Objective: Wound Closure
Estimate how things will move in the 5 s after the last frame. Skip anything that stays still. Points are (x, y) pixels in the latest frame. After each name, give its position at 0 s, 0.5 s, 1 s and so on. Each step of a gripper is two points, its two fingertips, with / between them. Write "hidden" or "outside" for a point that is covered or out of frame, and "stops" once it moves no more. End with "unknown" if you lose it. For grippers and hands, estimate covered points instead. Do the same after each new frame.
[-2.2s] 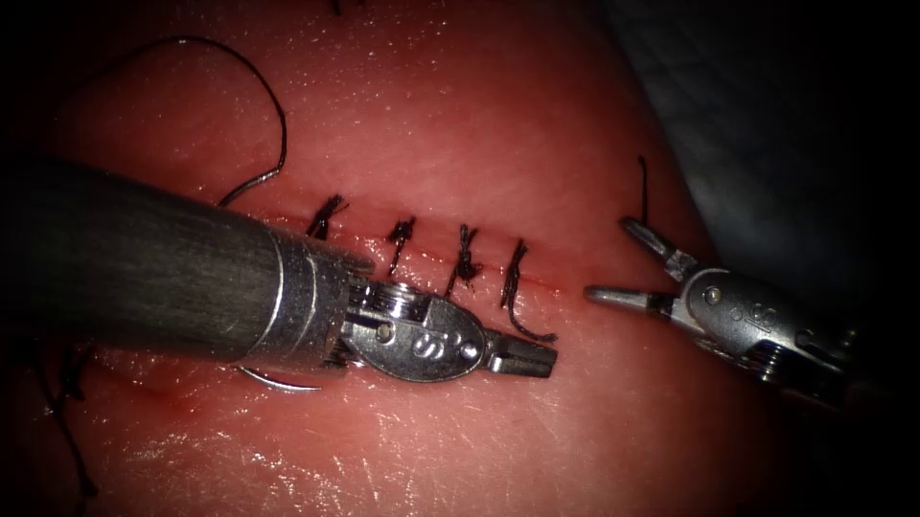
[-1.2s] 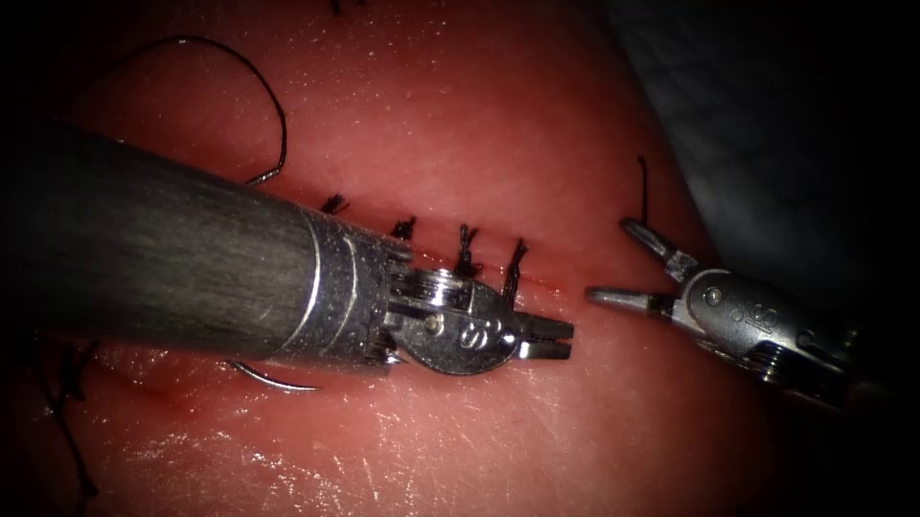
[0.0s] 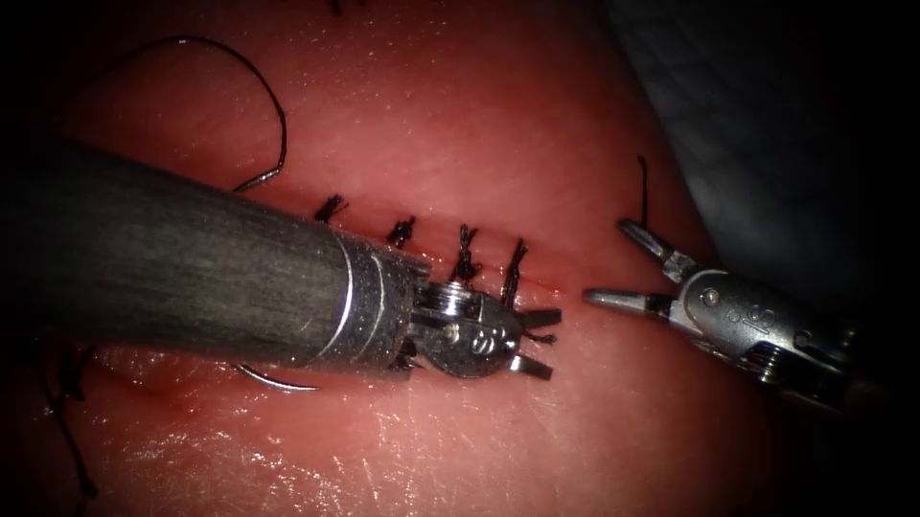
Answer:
short black suture thread piece: (526, 330) (525, 330) (508, 327) (503, 329) (519, 337) hidden hidden hidden hidden hidden hidden
left gripper: (559, 316)/(551, 373) (555, 329)/(550, 364) (540, 334)/(537, 348) (537, 334)/(532, 348) (554, 346)/(547, 361) (562, 351)/(554, 365) (561, 349)/(553, 363) (560, 347)/(552, 360) (560, 348)/(553, 361) (562, 352)/(555, 365) (563, 356)/(556, 369)
right gripper: (620, 223)/(584, 294) (618, 223)/(582, 295) (615, 225)/(581, 298) (592, 234)/(567, 310) (553, 247)/(543, 328) (519, 253)/(519, 332) (488, 254)/(495, 326) (458, 254)/(471, 319) (445, 259)/(459, 312) (447, 269)/(457, 303) (448, 278)/(454, 295)

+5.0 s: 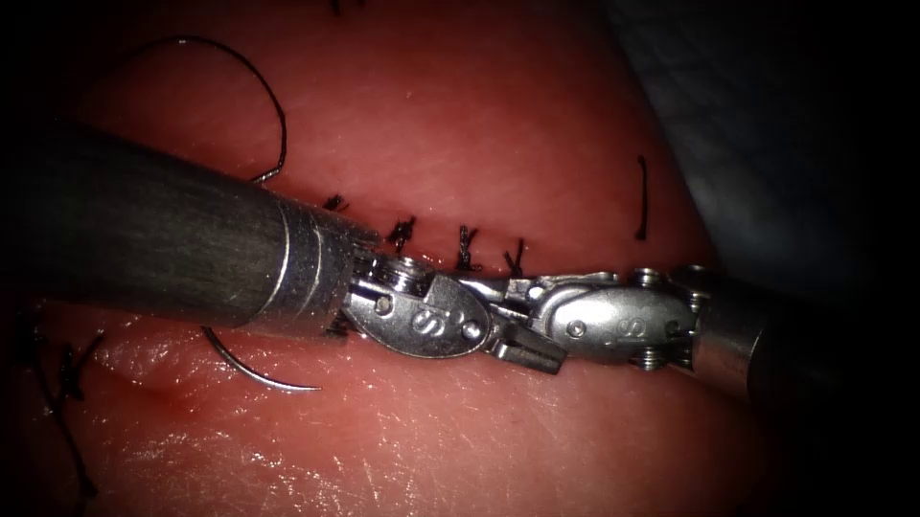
short black suture thread piece: hidden (520, 339) (519, 342) (509, 363) (516, 427) (500, 446) (483, 464) (467, 479) (471, 476) (498, 472) (513, 472)
left gripper: (563, 356)/(556, 369) (556, 355)/(549, 369) (555, 359)/(548, 372) (546, 378)/(538, 393) (559, 444)/(552, 460) (524, 448)/(515, 480) (489, 452)/(478, 501) (451, 453)/(439, 515) (401, 443)/(391, 515) (368, 420)/(361, 511) (359, 363)/(354, 487)
right gripper: (448, 279)/(454, 294) (460, 269)/(470, 325) (492, 260)/(490, 337) (523, 258)/(509, 342) (586, 236)/(559, 317) (598, 231)/(569, 312) (610, 226)/(580, 307) stops

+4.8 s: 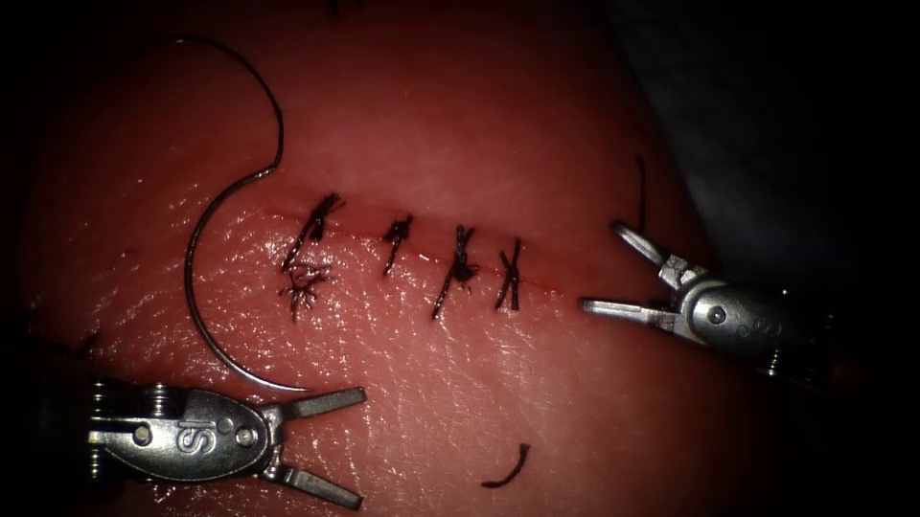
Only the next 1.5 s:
left gripper: (364, 395)/(359, 503) (345, 316)/(338, 460) (307, 245)/(295, 409) (295, 198)/(277, 366)
right gripper: (612, 224)/(581, 304) (604, 227)/(575, 308) (573, 235)/(553, 323) (578, 224)/(568, 325)

